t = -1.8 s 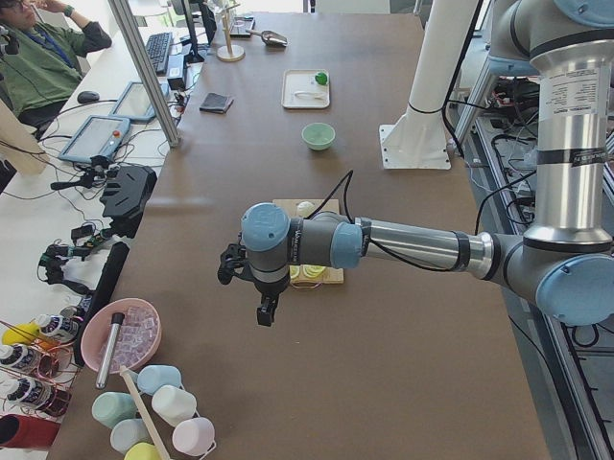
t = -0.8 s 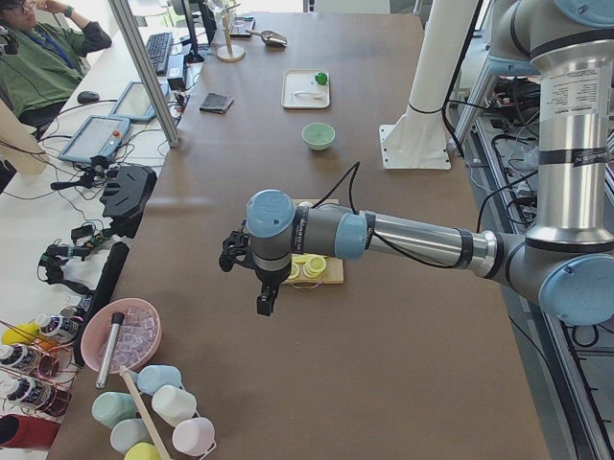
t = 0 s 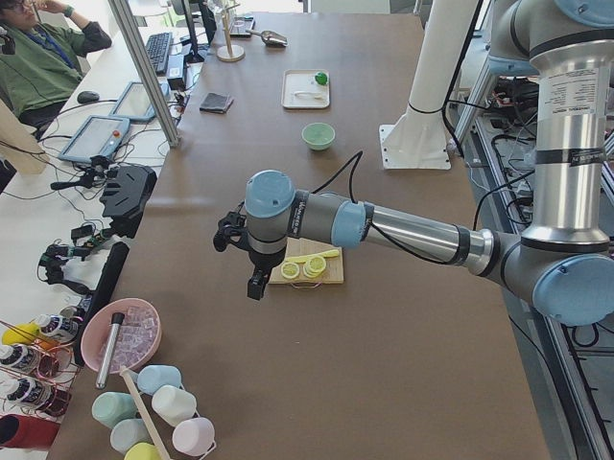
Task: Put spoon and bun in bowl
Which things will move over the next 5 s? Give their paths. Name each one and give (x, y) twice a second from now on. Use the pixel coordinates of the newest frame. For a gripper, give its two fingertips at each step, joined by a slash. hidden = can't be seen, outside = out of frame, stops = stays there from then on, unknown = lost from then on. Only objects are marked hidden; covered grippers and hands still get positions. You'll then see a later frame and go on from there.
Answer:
robot's left gripper: (259, 295)/(273, 264) (245, 297)/(264, 267) (238, 294)/(258, 266) (233, 278)/(253, 251) (242, 257)/(260, 232) (244, 254)/(262, 230) stops
robot's right gripper: (299, 3)/outside (295, 0)/outside (293, 1)/outside (291, 21)/(285, 13) (292, 52)/(289, 43) (298, 80)/(298, 70) (298, 95)/(299, 87) (299, 97)/(301, 91) (299, 96)/(300, 94) (296, 97)/(297, 95) (293, 100)/(294, 98)

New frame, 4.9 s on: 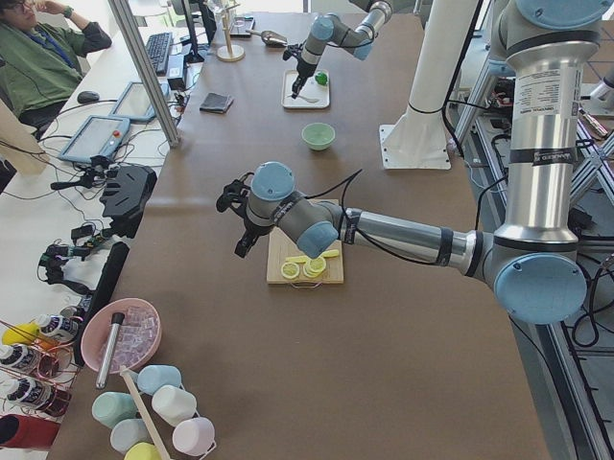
white spoon: (308, 99) (311, 112) (314, 125) (314, 126) (313, 129) (313, 132) (313, 133) (313, 133) (313, 133) (313, 133) hidden
white bun: hidden hidden hidden hidden hidden (305, 208) (305, 208) (305, 208) (305, 208) (302, 196) (306, 167)
robot's left gripper: (244, 252)/(262, 228) (244, 253)/(262, 229) (244, 254)/(262, 229) (244, 253)/(262, 229) (245, 249)/(261, 224) (264, 231)/(272, 206) (286, 214)/(292, 192) (299, 218)/(305, 198) (305, 217)/(310, 203) (304, 207)/(307, 199) (299, 174)/(301, 168)
robot's right gripper: (293, 99)/(294, 97) (298, 112)/(300, 110) (299, 119)/(301, 118) (297, 116)/(301, 113) (295, 100)/(303, 90) (292, 74)/(295, 63) (291, 45)/(290, 35) (292, 37)/(290, 28) stops

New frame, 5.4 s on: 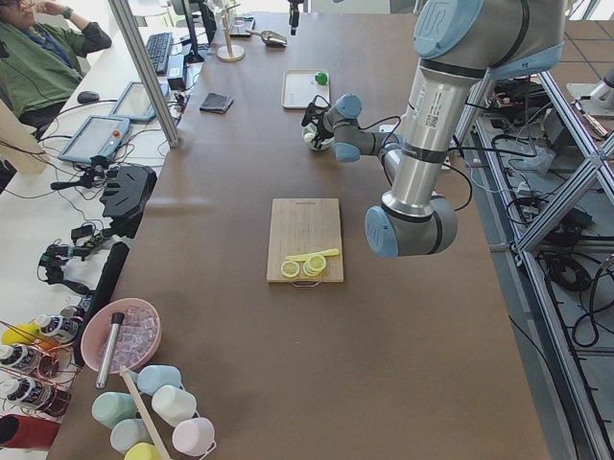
robot's left gripper: (313, 143)/(314, 140) (316, 134)/(320, 124) (304, 137)/(311, 118) (276, 161)/(284, 141) (247, 198)/(260, 178) (226, 251)/(244, 227) (247, 331)/(261, 297) (261, 363)/(271, 325) (267, 359)/(277, 321) stops
robot's right gripper: (292, 36)/(290, 27) (292, 36)/(290, 27) (293, 35)/(291, 25) (295, 22)/(291, 12) (302, 4)/outside (313, 2)/outside (315, 3)/outside stops

